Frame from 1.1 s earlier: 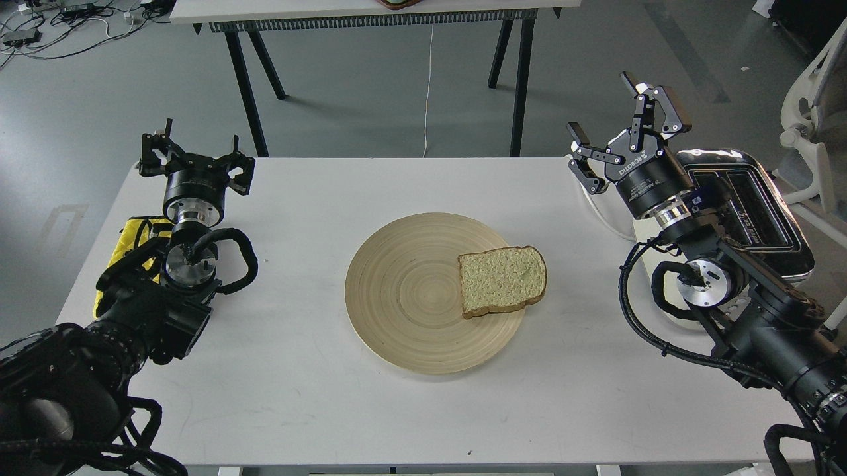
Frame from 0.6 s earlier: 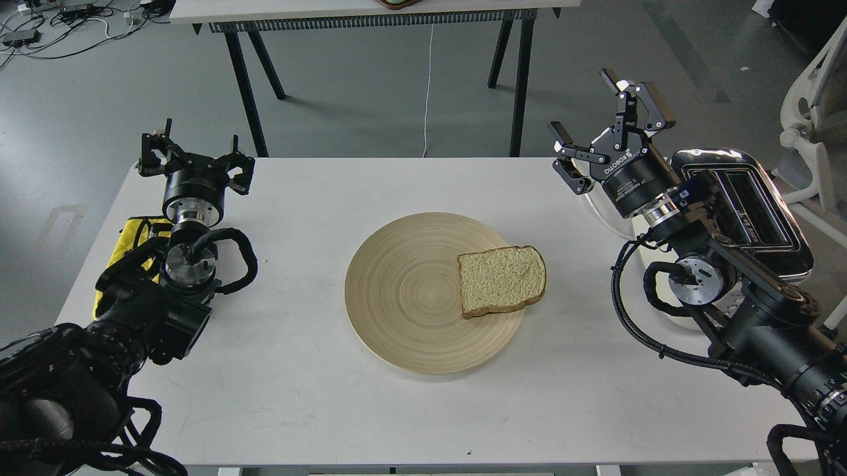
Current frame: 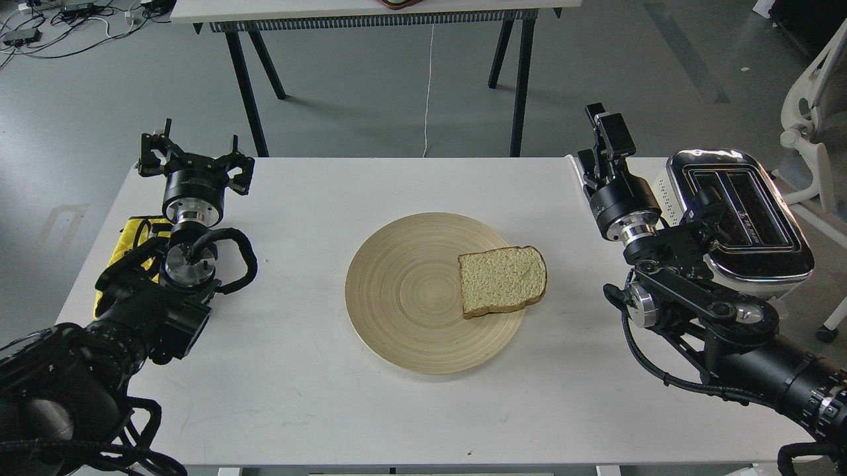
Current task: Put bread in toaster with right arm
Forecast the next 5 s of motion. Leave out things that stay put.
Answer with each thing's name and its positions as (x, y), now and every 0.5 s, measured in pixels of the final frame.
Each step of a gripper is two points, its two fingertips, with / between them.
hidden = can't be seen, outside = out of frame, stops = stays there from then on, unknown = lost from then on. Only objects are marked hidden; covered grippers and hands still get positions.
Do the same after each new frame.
slice of bread: (502, 280) (502, 280) (502, 280) (502, 278) (504, 263) (588, 187) (774, 114) (819, 181) (791, 182) (766, 188) (745, 197)
robot's right gripper: (594, 112)/(587, 152) (570, 206)/(579, 239) (557, 239)/(569, 265) (538, 258)/(545, 272) (543, 262)/(543, 262) (606, 155)/(606, 155) outside outside outside (827, 156)/(827, 156) (784, 163)/(811, 182)

